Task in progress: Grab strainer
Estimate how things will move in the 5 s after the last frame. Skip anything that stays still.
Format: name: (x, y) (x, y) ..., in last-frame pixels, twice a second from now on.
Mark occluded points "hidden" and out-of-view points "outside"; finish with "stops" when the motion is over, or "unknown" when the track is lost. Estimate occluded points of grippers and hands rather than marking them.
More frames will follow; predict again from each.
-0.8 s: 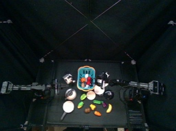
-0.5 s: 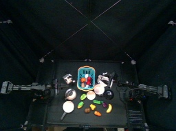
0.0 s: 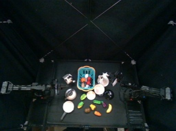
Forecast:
robot's right gripper: (109, 76) (111, 74) (110, 75) (108, 79) (107, 81) (110, 83) (110, 82) (109, 80) (109, 78) stops

